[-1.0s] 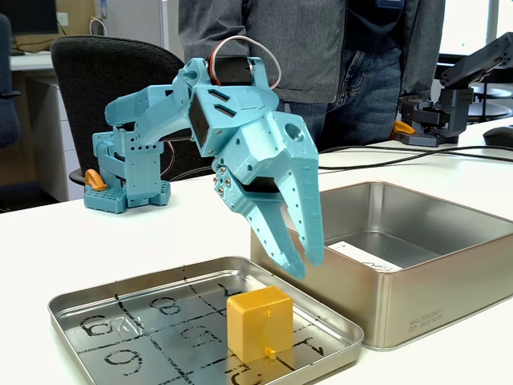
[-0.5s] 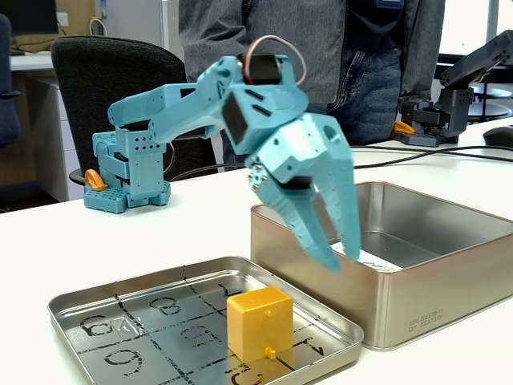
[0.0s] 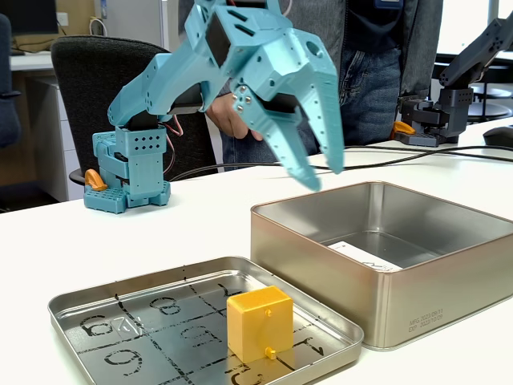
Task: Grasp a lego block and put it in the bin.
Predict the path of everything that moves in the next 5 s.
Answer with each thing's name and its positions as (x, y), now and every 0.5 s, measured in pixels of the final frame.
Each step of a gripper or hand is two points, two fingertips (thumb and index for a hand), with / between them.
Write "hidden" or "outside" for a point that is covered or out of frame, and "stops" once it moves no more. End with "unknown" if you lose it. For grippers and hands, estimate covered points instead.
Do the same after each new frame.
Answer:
yellow lego block: (260, 323) (260, 323) (260, 323) (260, 323) (254, 317) (247, 270) (312, 197) (345, 211) (362, 233) (366, 245) (369, 256)
light blue robot gripper: (316, 189)/(337, 172) (231, 269)/(288, 255) (232, 291)/(282, 290) (234, 313)/(277, 324) (235, 320)/(266, 329) (232, 276)/(257, 281) (297, 203)/(328, 200) (330, 219)/(364, 216) (347, 243)/(380, 241) (348, 254)/(385, 252) (350, 242)/(396, 232)
human hand: (259, 139)/(240, 137) outside outside outside outside (252, 117)/(237, 120) (247, 139)/(230, 139) (254, 141)/(235, 140) (252, 141)/(234, 140) (254, 141)/(235, 140) (290, 117)/(277, 115)

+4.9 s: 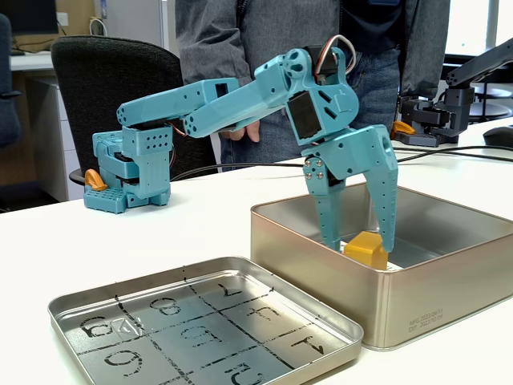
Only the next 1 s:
yellow lego block: (366, 255) (381, 259) (381, 259)
light blue robot gripper: (336, 257)/(388, 251) (405, 178)/(430, 157) (346, 246)/(366, 229)
human hand: (256, 141)/(237, 140) (426, 22)/(438, 16) (469, 45)/(486, 39)

